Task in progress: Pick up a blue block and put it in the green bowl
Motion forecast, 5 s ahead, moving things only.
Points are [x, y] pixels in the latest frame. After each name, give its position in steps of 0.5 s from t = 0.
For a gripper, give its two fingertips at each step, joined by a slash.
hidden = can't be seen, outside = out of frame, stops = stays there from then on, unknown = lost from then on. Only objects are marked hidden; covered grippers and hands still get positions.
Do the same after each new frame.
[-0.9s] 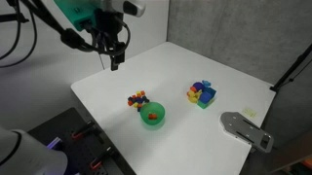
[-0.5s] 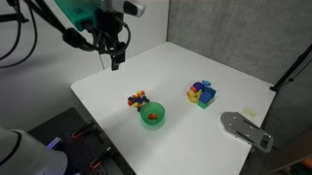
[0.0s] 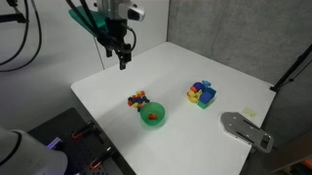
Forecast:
green bowl: [153, 114] [153, 114] [153, 114] [153, 114] [153, 114] [153, 114] [153, 114] [154, 113] [157, 111] [160, 109] [161, 111]
gripper: [122, 70]/[110, 58] [124, 76]/[112, 67] [128, 89]/[117, 81] [132, 95]/[121, 88] [133, 96]/[121, 89] [132, 102]/[121, 95] [132, 111]/[122, 104] [135, 118]/[125, 112] [141, 119]/[131, 113] [145, 115]/[135, 110] [145, 112]/[136, 107]

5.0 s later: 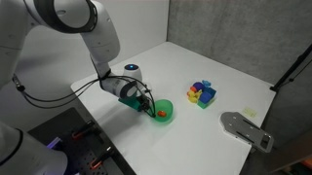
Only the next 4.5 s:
dark blue block: [139, 109] [140, 109] [140, 107] hidden hidden hidden hidden [164, 118] stops
gripper: [145, 112]/[136, 107] [142, 111]/[138, 108] [143, 106]/[140, 105] [153, 100]/[149, 99] [167, 105]/[164, 103] [166, 114]/[163, 112] [166, 118]/[161, 115] [171, 108]/[160, 101] [162, 94]/[151, 87] [149, 84]/[137, 76]

